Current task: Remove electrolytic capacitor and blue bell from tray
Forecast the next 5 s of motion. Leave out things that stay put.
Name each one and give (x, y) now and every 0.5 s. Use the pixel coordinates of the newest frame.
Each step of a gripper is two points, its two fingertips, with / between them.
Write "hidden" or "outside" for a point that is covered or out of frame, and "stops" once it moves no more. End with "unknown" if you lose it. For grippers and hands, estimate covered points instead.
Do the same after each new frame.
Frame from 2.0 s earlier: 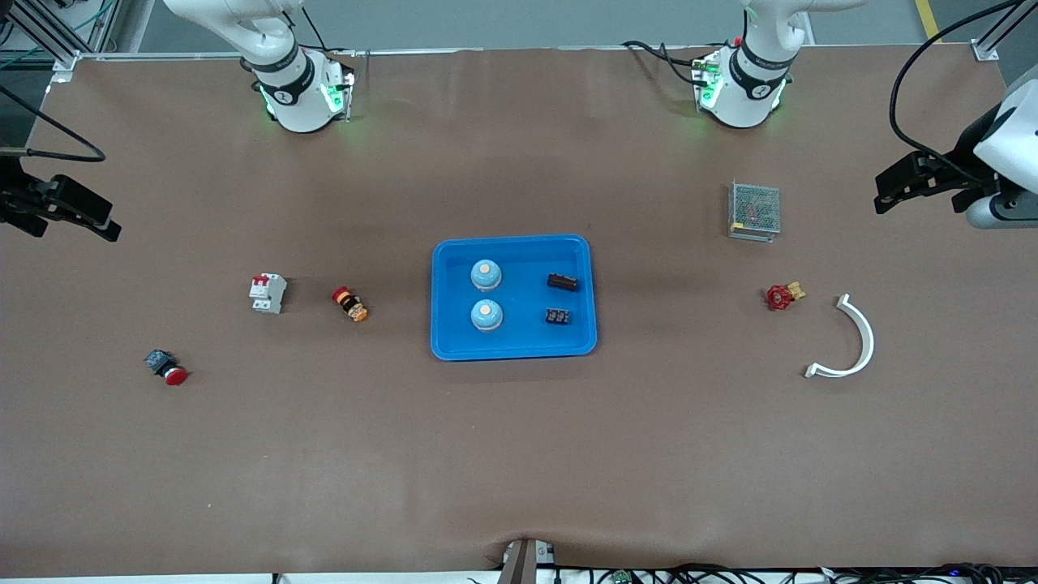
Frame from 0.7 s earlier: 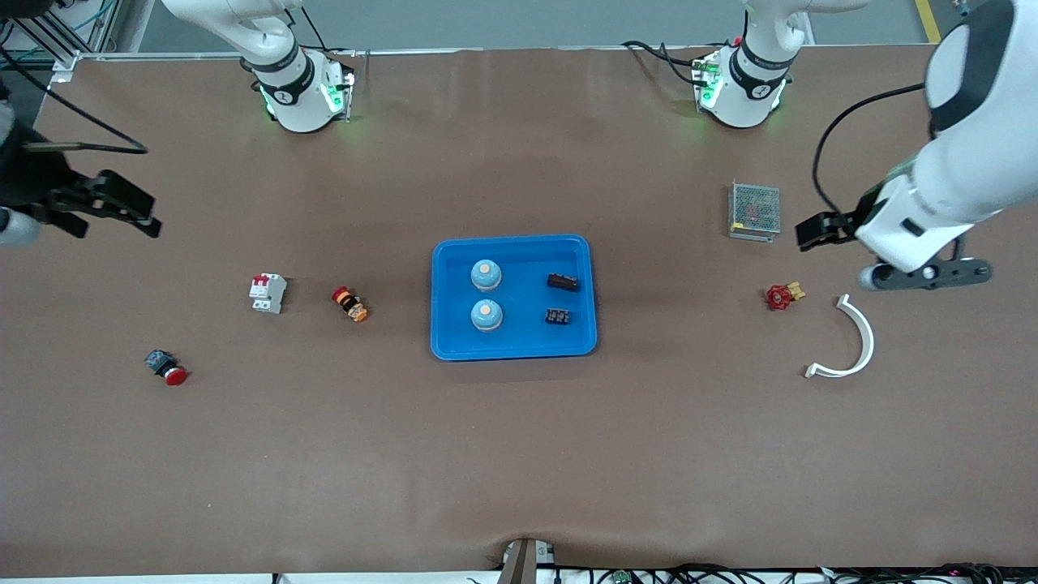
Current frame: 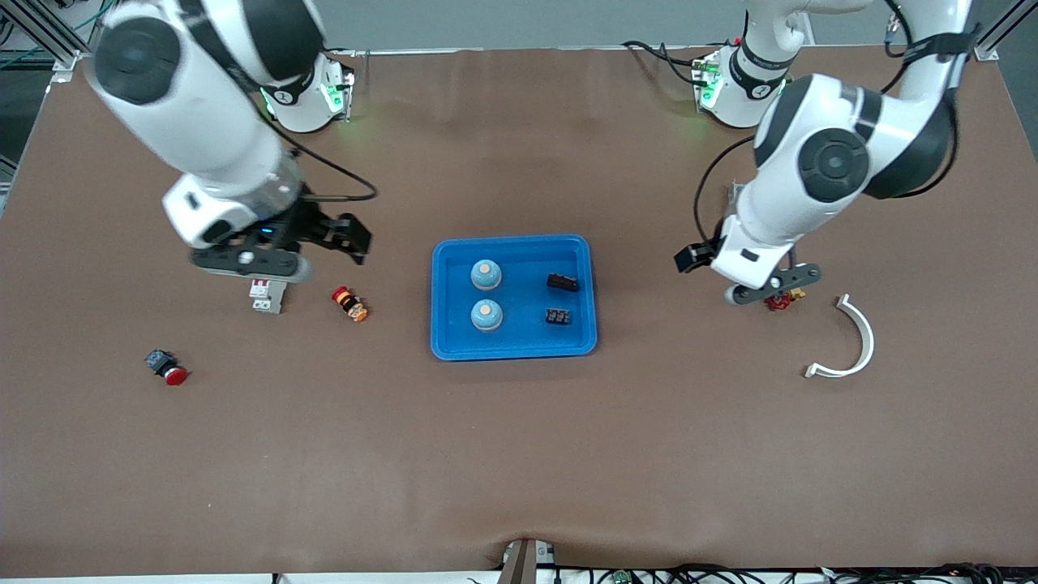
dark brown electrolytic capacitor: (563, 282) (563, 282) (563, 282) (563, 282) (563, 282) (563, 282) (574, 285) (607, 294) (661, 295) (725, 287) (745, 279)
robot's left gripper: (686, 268)/(735, 252) (620, 276)/(659, 251) (572, 283)/(599, 255) (550, 288)/(565, 261) (553, 290)/(561, 270) (556, 290)/(562, 274) (552, 297)/(557, 286) (595, 297)/(601, 285) (662, 287)/(669, 275) (726, 277)/(734, 266) (770, 269)/(779, 258)
robot's right gripper: (302, 253)/(361, 258) (378, 280)/(432, 283) (411, 304)/(461, 307) (421, 321)/(468, 325) (439, 320)/(484, 322) (453, 321)/(497, 321) (461, 315)/(504, 314) (464, 313)/(506, 313) stops

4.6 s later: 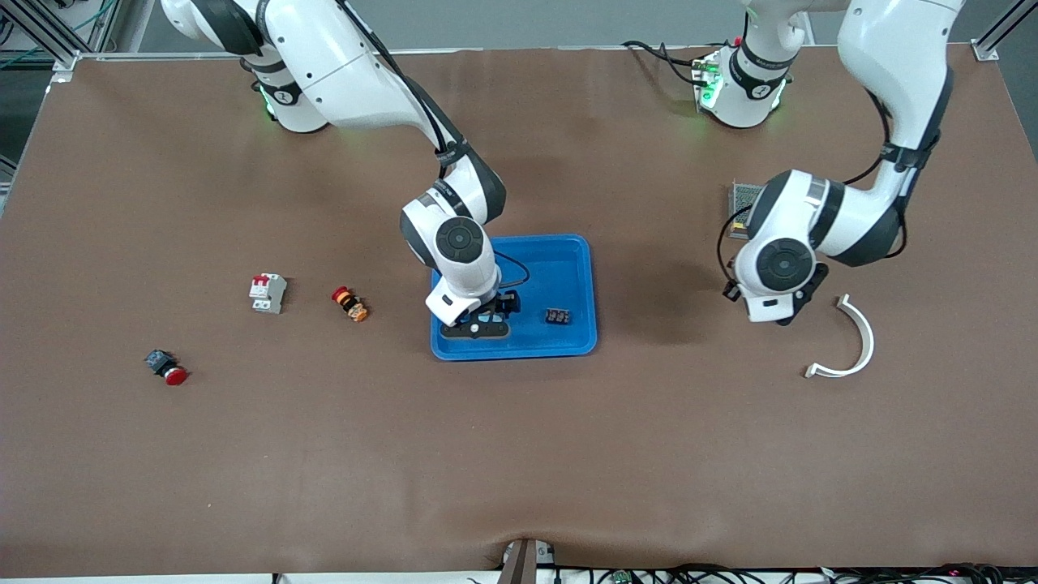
light blue bell: (487, 315) (486, 315) (484, 315) (451, 327) (361, 339) (282, 347) (215, 349) (207, 348) (216, 348) stops
dark brown electrolytic capacitor: (736, 286) (747, 277) (757, 269) (757, 269) hidden hidden (757, 269) stops
robot's left gripper: (737, 275)/(745, 263) (770, 269)/(779, 259) (755, 271)/(763, 261) (750, 280)/(766, 262) (725, 304)/(750, 268) (654, 311)/(673, 271) (593, 312)/(602, 277) (555, 312)/(559, 280) (551, 323)/(551, 296) stops
robot's right gripper: (464, 315)/(506, 314) (470, 316)/(500, 316) (467, 318)/(497, 318) (433, 325)/(465, 320) (342, 344)/(375, 331) (260, 354)/(289, 334) (184, 360)/(210, 334) (197, 359)/(220, 335) stops

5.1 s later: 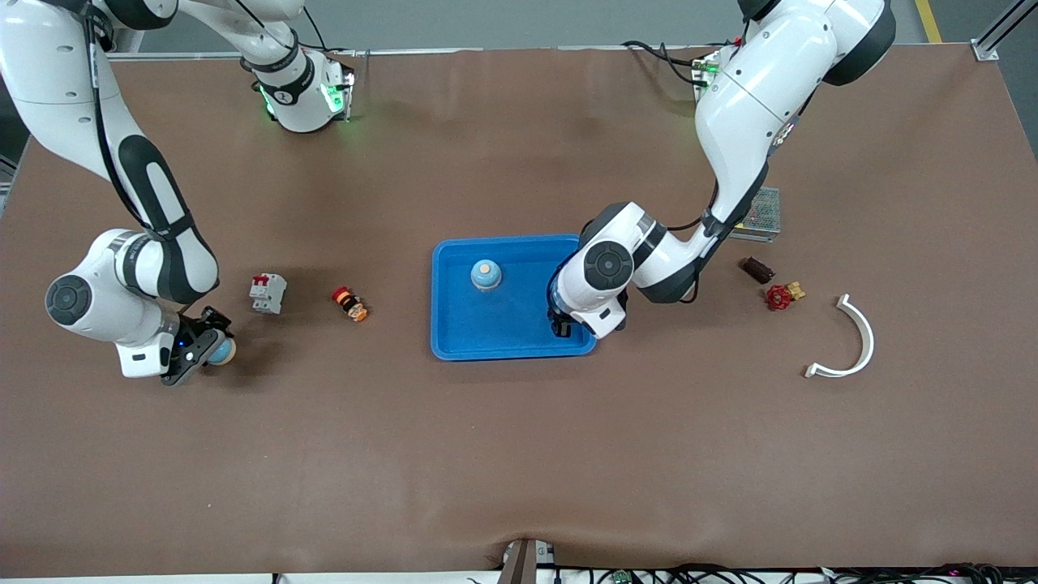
black electrolytic capacitor: (558, 316) (593, 324) (628, 331) (694, 333) (751, 333) (770, 333) (789, 333) stops
robot's left gripper: (552, 318)/(553, 304) (558, 323)/(559, 308) (607, 324)/(609, 308) (690, 326)/(694, 310) (749, 326)/(756, 312) (775, 328)/(784, 315) (787, 332)/(796, 320) (782, 340)/(801, 316) (774, 356)/(806, 325) (807, 372)/(848, 345) (818, 338)/(869, 313)
robot's right gripper: (203, 361)/(227, 336) (202, 362)/(232, 330) (203, 355)/(238, 327) (242, 332)/(286, 316) (301, 307)/(348, 303) (384, 269)/(431, 274) (438, 254)/(482, 262) (459, 264)/(500, 273) (460, 273)/(500, 281) stops

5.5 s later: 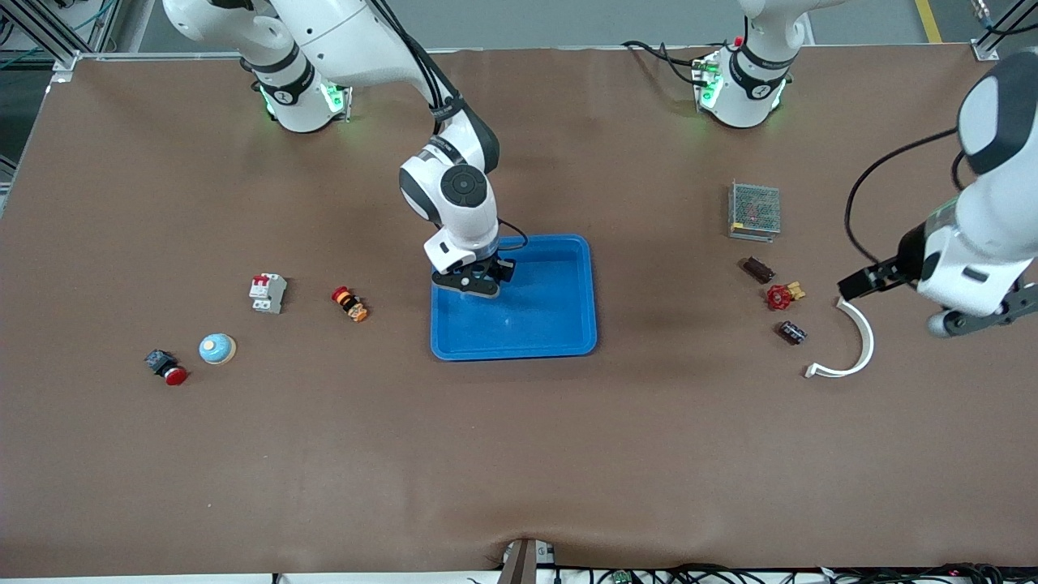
light blue bell: (485, 274) (451, 284) (385, 299) (321, 321) (287, 340) (293, 349) stops
robot's left gripper: (847, 294)/(904, 275) (877, 241)/(942, 231) (879, 216)/(947, 210) (870, 208)/(939, 204) stops
robot's right gripper: (470, 277)/(497, 282) (448, 281)/(476, 286) (376, 296)/(407, 294) (307, 321)/(337, 311) (270, 348)/(297, 332) (282, 359)/(307, 344) (285, 362)/(310, 346) (275, 366)/(312, 343) (273, 346)/(316, 328) (256, 309)/(305, 294) (194, 252)/(252, 237)

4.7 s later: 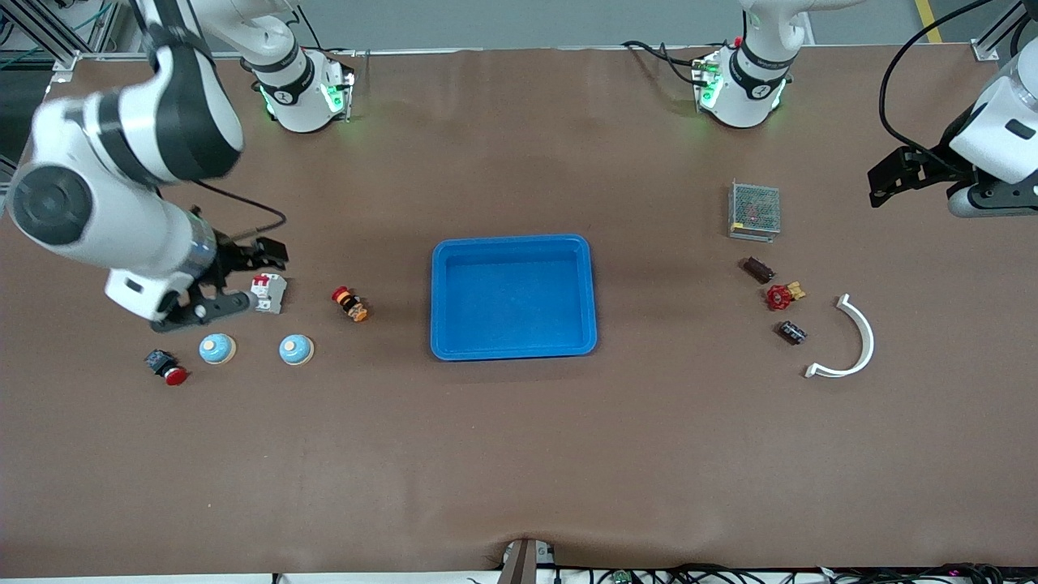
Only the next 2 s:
robot's right gripper: (228, 281)/(281, 266) (168, 237)/(229, 223) (113, 213)/(177, 204) (84, 213)/(149, 207) (71, 213)/(137, 209)

